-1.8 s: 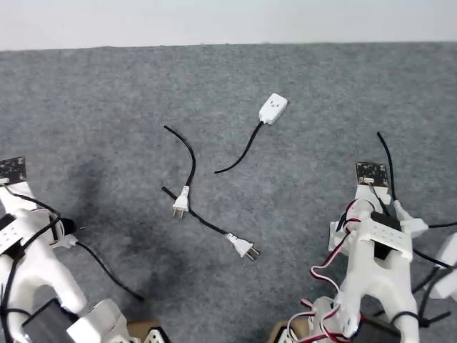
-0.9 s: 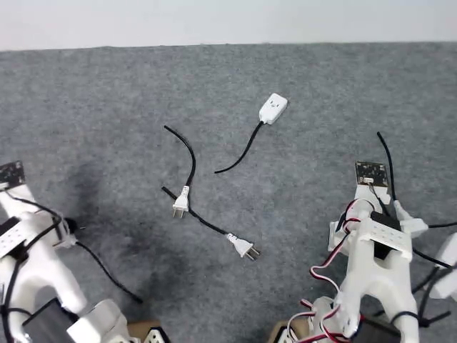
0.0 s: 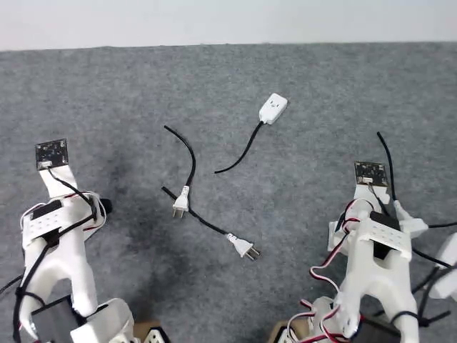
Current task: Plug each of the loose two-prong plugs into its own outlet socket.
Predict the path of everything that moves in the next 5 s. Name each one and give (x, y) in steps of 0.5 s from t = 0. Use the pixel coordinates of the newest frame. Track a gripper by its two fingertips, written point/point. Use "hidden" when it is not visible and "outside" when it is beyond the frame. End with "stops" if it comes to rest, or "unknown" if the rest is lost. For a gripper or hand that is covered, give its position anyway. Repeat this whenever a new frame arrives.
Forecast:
white outlet socket: hidden (82, 234) (84, 234) (97, 230) (127, 210) (140, 200) stops
left gripper: (112, 208)/(71, 226) (104, 217)/(70, 222) (106, 229)/(73, 225) (112, 230)/(85, 228) (140, 208)/(115, 211) (159, 196)/(128, 201) (169, 202)/(120, 206) (146, 208)/(95, 217) (123, 210)/(74, 228) (115, 207)/(68, 228) (108, 205)/(63, 227)
right gripper: (341, 244)/(351, 245) (339, 243)/(348, 244) (339, 243)/(348, 244) (339, 243)/(348, 244) (339, 243)/(348, 244) (339, 243)/(348, 244) (331, 236)/(341, 238) (284, 222)/(296, 221) (221, 213)/(237, 209) (198, 207)/(215, 202) (175, 202)/(193, 195)

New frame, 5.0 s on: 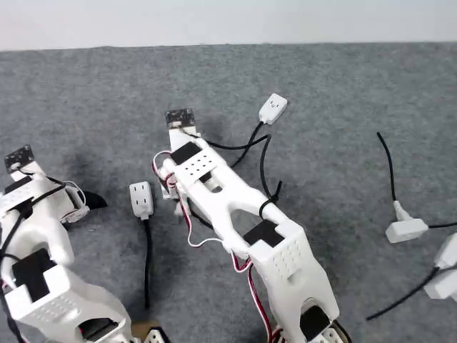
white two-prong plug with curved cord: (182, 204) (190, 211) (191, 212) (191, 211) (187, 204) (165, 218) (150, 224) (147, 216) (146, 206) hidden hidden
left gripper: (108, 205)/(63, 227) (108, 205)/(63, 227) (108, 205)/(63, 227) (104, 207)/(66, 226) (93, 220)/(80, 223) (106, 237)/(95, 236) (114, 253)/(103, 251) (110, 255)/(99, 254) (104, 249)/(94, 247) (78, 238)/(68, 240) (77, 238)/(66, 240)
right gripper: (175, 202)/(193, 195) (182, 207)/(196, 202) (183, 209)/(196, 203) (184, 208)/(196, 202) (179, 204)/(192, 197) (159, 221)/(170, 212) (145, 229)/(155, 220) (142, 223)/(152, 213) (140, 214)/(151, 204) (132, 212)/(141, 200) (125, 209)/(134, 196)

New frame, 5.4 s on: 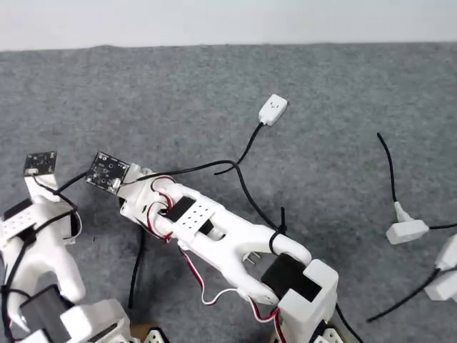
white outlet socket: hidden hidden (143, 199) hidden hidden hidden (155, 191) (202, 168) (321, 152) hidden hidden
left gripper: (76, 235)/(66, 237) (75, 233)/(64, 235) (75, 233)/(64, 236) (75, 233)/(64, 236) (75, 233)/(64, 236) (74, 233)/(64, 236) (74, 233)/(64, 237) (74, 233)/(64, 237) (74, 233)/(64, 237) (75, 232)/(64, 236) (90, 222)/(80, 226)
right gripper: (126, 206)/(135, 193) (132, 202)/(142, 189) (138, 202)/(147, 190) (137, 201)/(148, 190) (136, 198)/(148, 191) (134, 196)/(148, 191) (141, 191)/(155, 185) (191, 165)/(206, 159) (310, 143)/(326, 144) (432, 198)/(437, 208) outside

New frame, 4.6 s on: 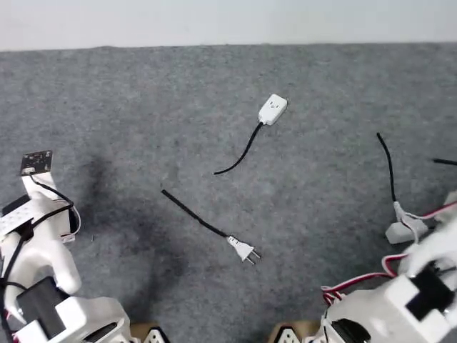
white outlet socket: (273, 109) (273, 109) (273, 109) (273, 109) (272, 109) (264, 114) (240, 134) (219, 156) (216, 162) (212, 167) (214, 166)
left gripper: (75, 232)/(64, 236) (94, 219)/(84, 223) (175, 189)/(162, 186) (224, 178)/(209, 170) (228, 184)/(215, 174) (219, 186)/(210, 180) (203, 206)/(193, 202) (195, 226)/(182, 219) (209, 207)/(188, 192) (223, 187)/(193, 166) (226, 180)/(198, 161)
right gripper: (456, 212)/(456, 224) outside (405, 206)/(435, 217) (366, 213)/(421, 224) stops

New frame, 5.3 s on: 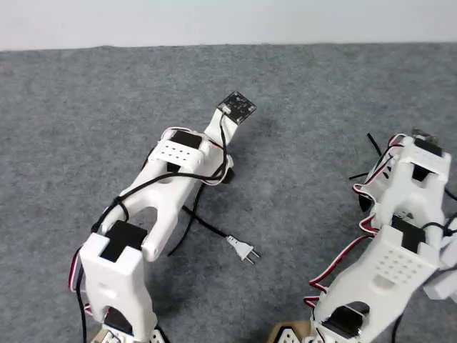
white outlet socket: (216, 166) (223, 159) (208, 156) (198, 154) (192, 152) (185, 150) (184, 149) (166, 157) (151, 178) (154, 211) (157, 219)
left gripper: (229, 182)/(201, 160) (238, 174)/(210, 154) (215, 174)/(192, 151) (202, 170)/(181, 147) (195, 163)/(174, 144) (189, 155)/(167, 140) (196, 163)/(169, 146) (178, 167)/(154, 156) (165, 185)/(141, 177) (167, 212)/(142, 209) (171, 215)/(133, 216)

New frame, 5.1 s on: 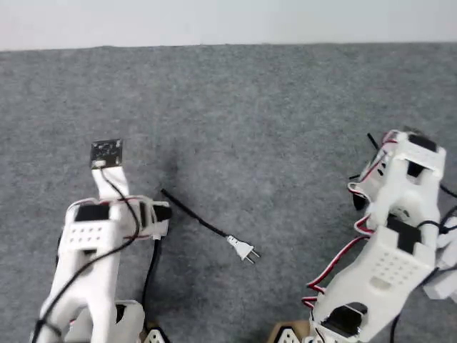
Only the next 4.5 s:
white two-prong plug with straight cord: (242, 249) (242, 249) (242, 249) (239, 252) (264, 238) (289, 225) (291, 231) (291, 233) (291, 234) (282, 219)
left gripper: (172, 214)/(131, 216) (136, 223)/(93, 244) (116, 221)/(72, 239) (96, 218)/(53, 240) (91, 218)/(49, 239) (91, 218)/(48, 238) (91, 218)/(48, 238) (92, 218)/(48, 238) (93, 220)/(50, 239) (91, 224)/(61, 235)
right gripper: (358, 211)/(412, 221) (299, 209)/(327, 209) (240, 246)/(259, 235) (231, 254)/(243, 244) (256, 239)/(268, 232) (281, 225)/(294, 219) (282, 228)/(294, 222) (283, 230)/(296, 224) (282, 232)/(295, 225) (273, 219)/(286, 212)

